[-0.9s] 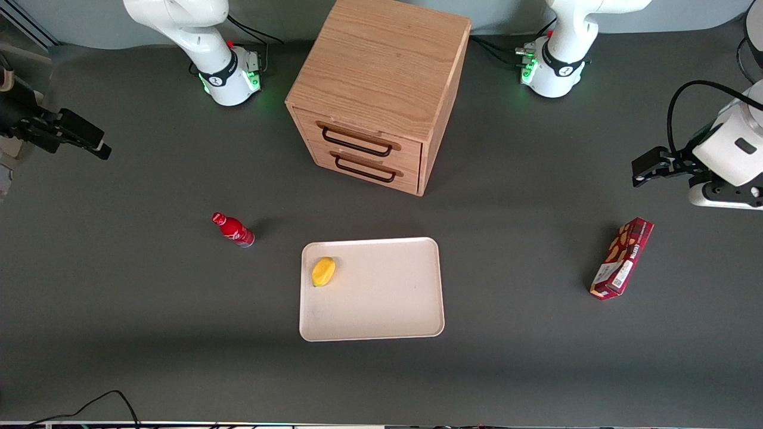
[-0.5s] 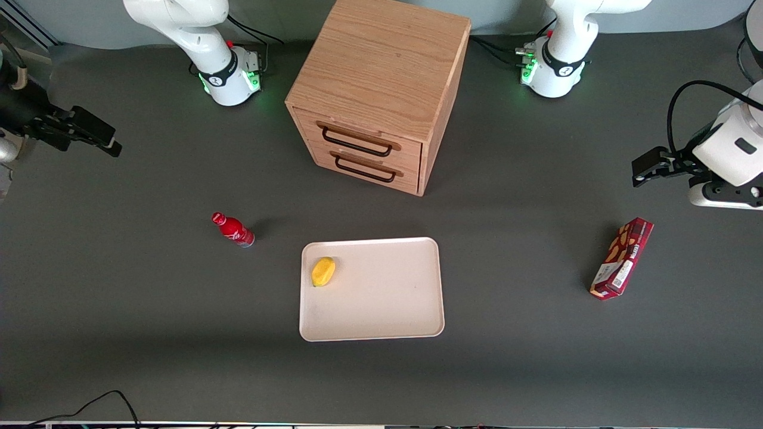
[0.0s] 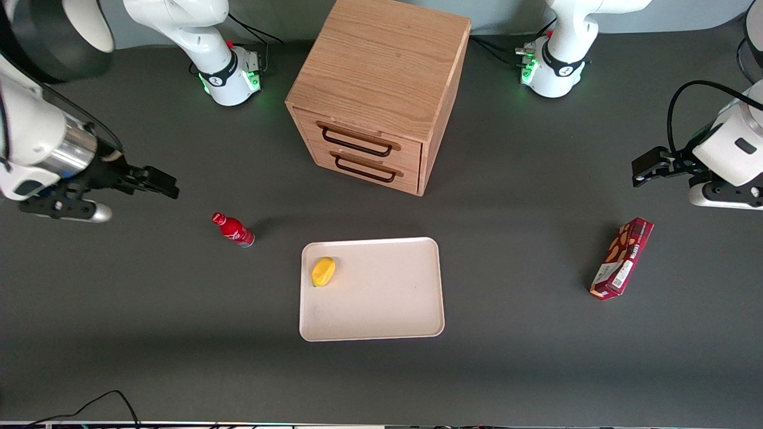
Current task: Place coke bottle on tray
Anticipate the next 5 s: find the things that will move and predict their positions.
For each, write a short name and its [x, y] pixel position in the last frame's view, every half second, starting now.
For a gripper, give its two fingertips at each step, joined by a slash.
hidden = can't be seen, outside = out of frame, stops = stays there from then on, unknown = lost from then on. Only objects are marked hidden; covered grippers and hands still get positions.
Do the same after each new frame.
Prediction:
red coke bottle: [235, 230] [235, 230] [235, 230] [236, 231] [238, 235] [222, 247] [255, 268] [288, 289] [316, 306] stops
left gripper: [175, 197]/[178, 188] [212, 218]/[214, 210] [233, 226]/[235, 217] [237, 224]/[238, 216] [230, 225]/[232, 215] [210, 232]/[213, 221] [248, 254]/[249, 244] [285, 276]/[286, 267] [313, 294]/[314, 285] [287, 283]/[289, 272] [261, 273]/[264, 259]

